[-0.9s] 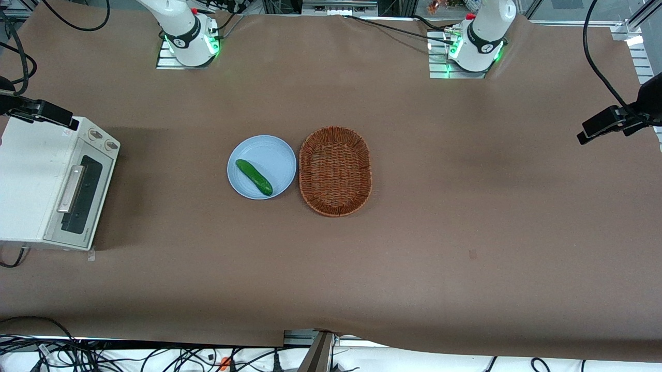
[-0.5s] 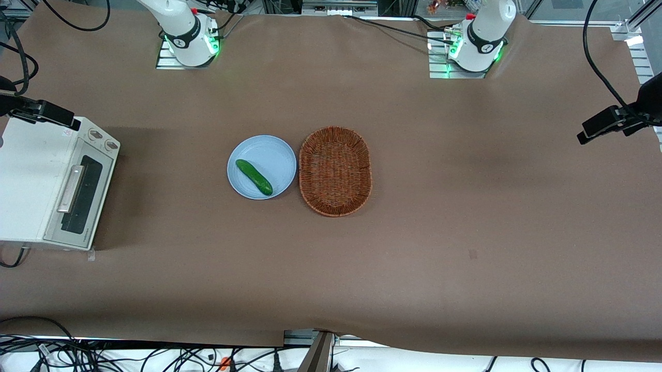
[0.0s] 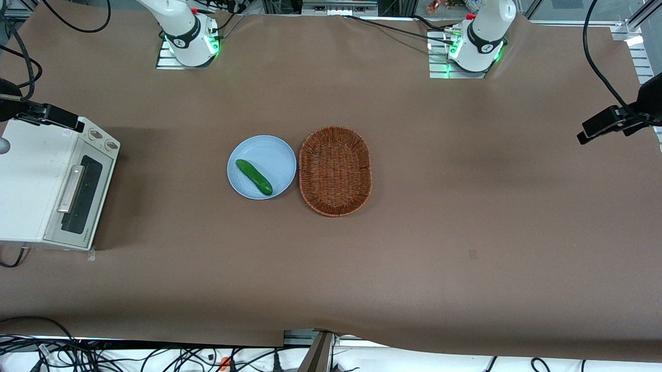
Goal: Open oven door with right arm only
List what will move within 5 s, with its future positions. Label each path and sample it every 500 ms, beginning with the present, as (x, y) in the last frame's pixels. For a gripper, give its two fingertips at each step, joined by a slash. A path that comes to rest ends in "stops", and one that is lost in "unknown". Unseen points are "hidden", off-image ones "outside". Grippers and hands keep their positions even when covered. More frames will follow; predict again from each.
gripper: (42, 122)/(80, 128) (47, 119)/(85, 124) (61, 122)/(99, 125) (81, 136)/(114, 139) (95, 160)/(110, 158) (85, 170)/(86, 169) (69, 179)/(69, 179) (66, 182)/(66, 182) (66, 184)/(67, 184) (68, 185)/(69, 184) (77, 186)/(77, 186)

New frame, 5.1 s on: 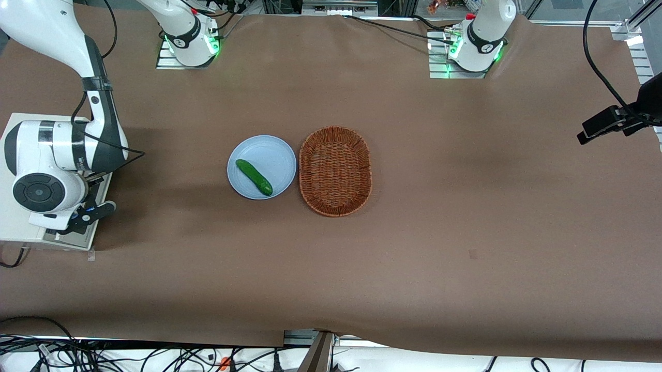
toaster oven door: (83, 194) (88, 194) (97, 196) (109, 198) (118, 201) (124, 204) stops
gripper: (80, 187)/(81, 187) (99, 191)/(99, 191) (121, 197)/(122, 197) (144, 204)/(144, 204) (151, 206)/(151, 206) (155, 205)/(155, 205) (171, 204)/(171, 204) (158, 212)/(169, 211) (121, 205)/(152, 199) (77, 191)/(114, 186) (42, 164)/(80, 162)

